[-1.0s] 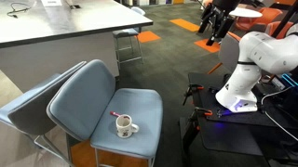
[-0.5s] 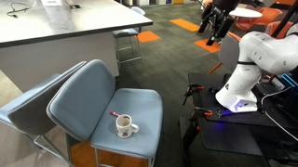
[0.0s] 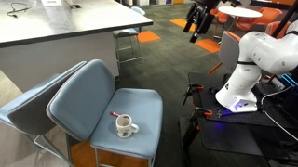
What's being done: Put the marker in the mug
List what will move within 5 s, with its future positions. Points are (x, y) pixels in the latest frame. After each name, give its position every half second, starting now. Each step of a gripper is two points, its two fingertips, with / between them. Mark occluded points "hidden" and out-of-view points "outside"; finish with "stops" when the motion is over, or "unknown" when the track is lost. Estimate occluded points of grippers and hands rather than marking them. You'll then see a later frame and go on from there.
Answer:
red marker: (118, 116) (118, 116) (118, 116) (118, 116) (118, 116) (118, 116) (118, 116) (118, 116) (118, 116) (118, 115) (116, 110)
gripper: (185, 32)/(192, 41) (169, 48)/(173, 55) (141, 66)/(140, 73) (127, 83)/(124, 92) (127, 96)/(122, 105) (124, 101)/(118, 109) (122, 103)/(115, 111) (122, 105)/(115, 114) (121, 109)/(116, 119) (119, 114)/(117, 118) (115, 110)/(114, 112)

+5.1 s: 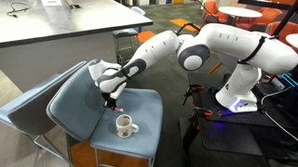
red marker: (115, 108) (118, 106) (113, 110) (109, 115) (113, 119) (120, 121) (125, 122) (124, 122) (119, 120) (116, 118) (115, 117)
gripper: (115, 108)/(114, 109) (117, 105)/(116, 107) (120, 104)/(120, 106) (107, 115)/(107, 117) (110, 118)/(111, 120) (125, 122)/(127, 123) (125, 122)/(127, 124) (124, 119)/(126, 121) (117, 118)/(119, 119) (113, 118)/(115, 120) (115, 117)/(119, 119)

